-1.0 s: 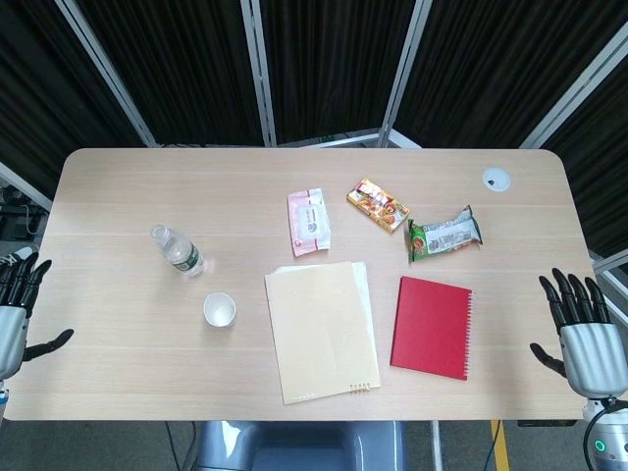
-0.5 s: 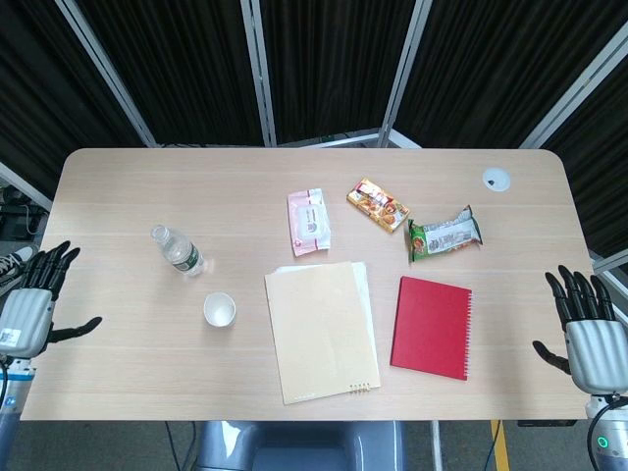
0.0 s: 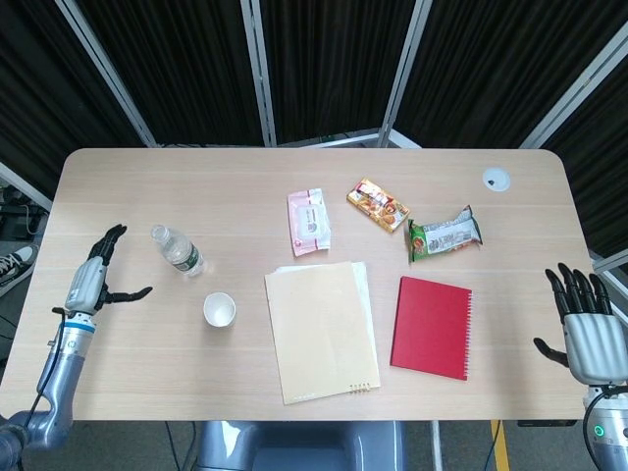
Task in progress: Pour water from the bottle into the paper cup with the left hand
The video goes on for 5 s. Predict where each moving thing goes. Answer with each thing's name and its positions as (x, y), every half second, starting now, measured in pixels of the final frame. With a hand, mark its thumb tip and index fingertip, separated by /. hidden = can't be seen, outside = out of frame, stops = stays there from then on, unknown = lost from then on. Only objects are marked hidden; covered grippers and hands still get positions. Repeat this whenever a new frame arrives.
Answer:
clear plastic water bottle: (180, 251) (180, 251) (184, 251) (181, 248) (178, 241) (168, 257) (164, 269) (166, 273) (161, 267) stops
left robot hand: (151, 287)/(126, 228) (182, 274)/(160, 220) (204, 267)/(187, 218) (198, 255)/(197, 237) (195, 250)/(196, 232) (174, 271)/(182, 242) (163, 285)/(178, 252) (162, 288)/(184, 256) stops
right robot hand: (535, 339)/(547, 270) (546, 337)/(561, 267) (549, 337)/(565, 267) (547, 337)/(562, 267) (547, 337)/(560, 268) (547, 336)/(561, 266) (551, 336)/(567, 266) (555, 336)/(573, 266) stops

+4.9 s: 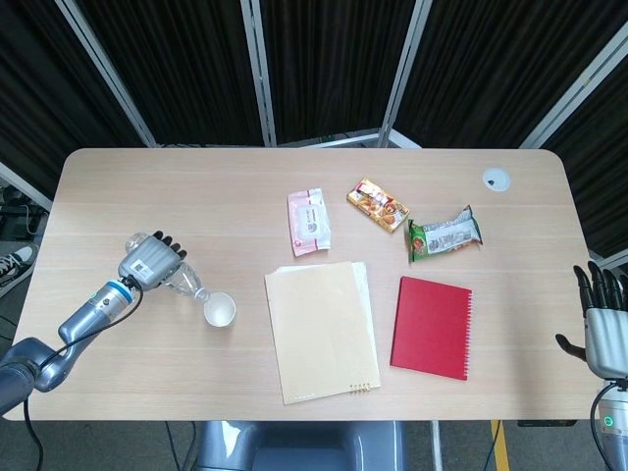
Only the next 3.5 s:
clear plastic water bottle: (165, 266) (168, 267) (174, 265) (181, 242) (191, 238) (195, 249) (195, 254) (196, 257)
left robot hand: (163, 284)/(185, 252) (166, 285)/(188, 254) (176, 281)/(191, 249) (196, 254)/(191, 225) (210, 246)/(209, 229) (212, 255)/(212, 239) (212, 262)/(209, 230) (211, 272)/(199, 222)

